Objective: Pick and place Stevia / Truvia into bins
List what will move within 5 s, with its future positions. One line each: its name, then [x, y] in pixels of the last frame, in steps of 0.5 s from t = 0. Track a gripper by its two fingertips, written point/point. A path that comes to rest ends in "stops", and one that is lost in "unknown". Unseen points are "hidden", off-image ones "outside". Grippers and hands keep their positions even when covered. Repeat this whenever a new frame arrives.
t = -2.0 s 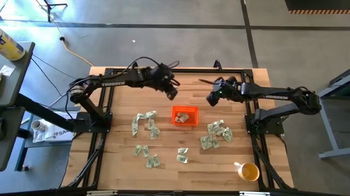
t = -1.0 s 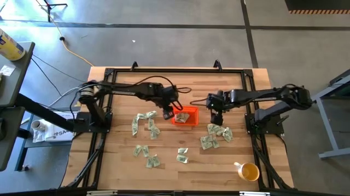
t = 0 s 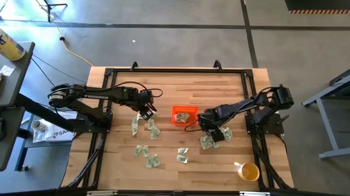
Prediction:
robot's right gripper: [212, 133]/[209, 125] [209, 127]/[209, 124] [196, 111]/[196, 111] [186, 111]/[187, 111] [211, 108]/[211, 107] [211, 110]/[214, 108] [215, 109]/[221, 103] [212, 106]/[218, 103] [212, 107]/[216, 105] [216, 103]/[216, 103] [201, 97]/[201, 97]

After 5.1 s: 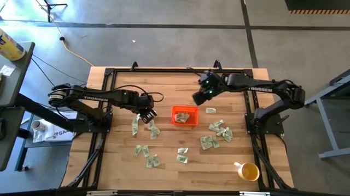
robot's right gripper: [195, 100]/[195, 100] [185, 114]/[187, 113] [208, 113]/[213, 106] [210, 113]/[212, 107] [211, 117]/[213, 110] [211, 111]/[213, 107] [202, 107]/[202, 106] [186, 113]/[187, 111] [186, 116]/[192, 110] [188, 116]/[195, 110] [189, 118]/[197, 112]

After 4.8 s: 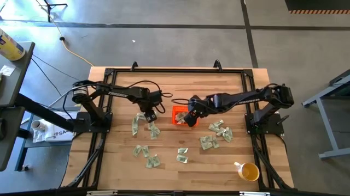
green sweetener packet 2: [151, 114] hidden hidden hidden [157, 104] stops
robot's left gripper: [148, 112]/[150, 117] [152, 111]/[152, 111] [157, 103]/[157, 103] [155, 102]/[155, 103] [154, 102]/[154, 102] [147, 102]/[151, 111] [151, 103]/[153, 110] [151, 103]/[151, 106] [149, 106]/[149, 106] [147, 103]/[148, 110] [150, 103]/[152, 110]
robot's right gripper: [188, 118]/[195, 111] [190, 118]/[197, 112] [190, 117]/[198, 111] [191, 116]/[198, 109] [191, 116]/[198, 109] [192, 117]/[198, 109] [192, 115]/[199, 108] [192, 115]/[199, 108] [192, 115]/[199, 108] [192, 113]/[199, 106] [192, 112]/[199, 105]

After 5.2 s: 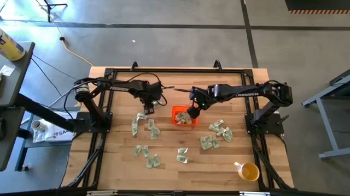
robot's left gripper: [150, 101]/[151, 106] [149, 95]/[149, 98] [151, 101]/[151, 104] [153, 97]/[152, 103] [152, 98]/[151, 102] [153, 97]/[151, 103] [151, 100]/[151, 101] [158, 95]/[158, 95] [178, 114]/[178, 114] [168, 106]/[168, 112] [157, 96]/[157, 102]
robot's right gripper: [192, 112]/[199, 105] [192, 111]/[199, 105] [192, 112]/[199, 106] [191, 112]/[197, 105] [190, 112]/[196, 105] [191, 113]/[196, 105] [191, 113]/[196, 105] [195, 108]/[200, 98] [208, 99]/[215, 91] [207, 100]/[214, 91] [206, 105]/[211, 96]

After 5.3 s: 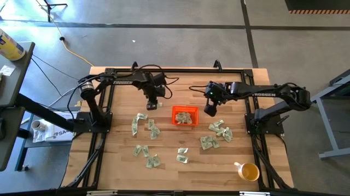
green sweetener packet 2: [157, 105] [157, 105] hidden hidden hidden [180, 117] stops
robot's left gripper: [156, 100]/[156, 105] [157, 102]/[157, 107] [157, 102]/[157, 103] [177, 97]/[177, 99] [182, 111]/[182, 114] [173, 108]/[174, 117] [158, 110]/[159, 116] [153, 110]/[156, 115] [154, 110]/[156, 115] [155, 109]/[157, 115] [145, 112]/[148, 117]
robot's right gripper: [206, 107]/[210, 98] [201, 105]/[206, 96] [202, 103]/[206, 94] [203, 102]/[207, 93] [208, 107]/[212, 98] [221, 121]/[224, 111] [220, 127]/[222, 117] [219, 127]/[221, 118] [218, 126]/[219, 120] [212, 118]/[212, 117] [186, 120]/[187, 118]

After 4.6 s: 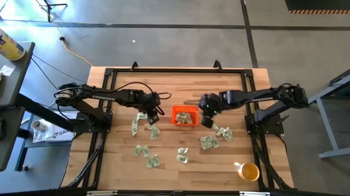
green sweetener packet 4: [142, 116] hidden hidden hidden hidden hidden hidden hidden [184, 120] stops
robot's left gripper: [155, 109]/[157, 115] [141, 111]/[144, 116] [142, 116]/[142, 122] [145, 115]/[144, 119] [147, 110]/[147, 111] [168, 105]/[168, 105] [181, 116]/[181, 117] [178, 107]/[179, 115] [157, 100]/[159, 106] [143, 102]/[145, 106] [128, 114]/[131, 116]
robot's right gripper: [203, 115]/[203, 114] [186, 119]/[187, 115] [193, 113]/[198, 102] [199, 109]/[204, 97] [200, 107]/[204, 97] [209, 101]/[214, 92] [216, 120]/[221, 113] [214, 127]/[218, 119] [212, 130]/[215, 121] [212, 124]/[212, 124] [190, 114]/[191, 113]

